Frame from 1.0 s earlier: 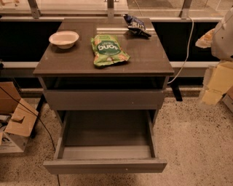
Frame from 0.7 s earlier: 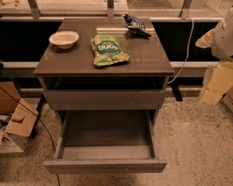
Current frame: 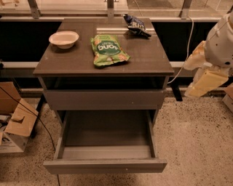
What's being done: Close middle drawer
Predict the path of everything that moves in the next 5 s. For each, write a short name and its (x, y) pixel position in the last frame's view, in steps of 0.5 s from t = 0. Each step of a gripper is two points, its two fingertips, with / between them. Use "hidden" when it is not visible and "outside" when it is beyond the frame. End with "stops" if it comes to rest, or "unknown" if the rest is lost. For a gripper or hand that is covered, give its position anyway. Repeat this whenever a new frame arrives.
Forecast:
robot gripper: (185, 67)/(189, 95) (175, 90)/(178, 101) (167, 105)/(169, 111) (160, 114)/(162, 119) (154, 120)/(156, 125) (149, 131)/(151, 135) (148, 137)/(150, 141) (144, 145)/(146, 149) (140, 153)/(142, 157) (140, 158)/(142, 161) (139, 162)/(141, 165)

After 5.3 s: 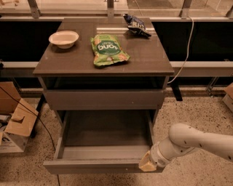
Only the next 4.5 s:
gray wooden drawer: (106, 140) (106, 139) (106, 135) (107, 129) (107, 126) (107, 125) (107, 121) (107, 118) (107, 116) (107, 114)
robot gripper: (139, 165)/(141, 168) (138, 167)/(140, 170) (136, 166)/(138, 169) (135, 158)/(137, 160) (135, 155)/(136, 158) (133, 153)/(135, 156) (132, 151)/(133, 154) (129, 145)/(130, 147) (127, 140)/(128, 142) (126, 135)/(126, 138)

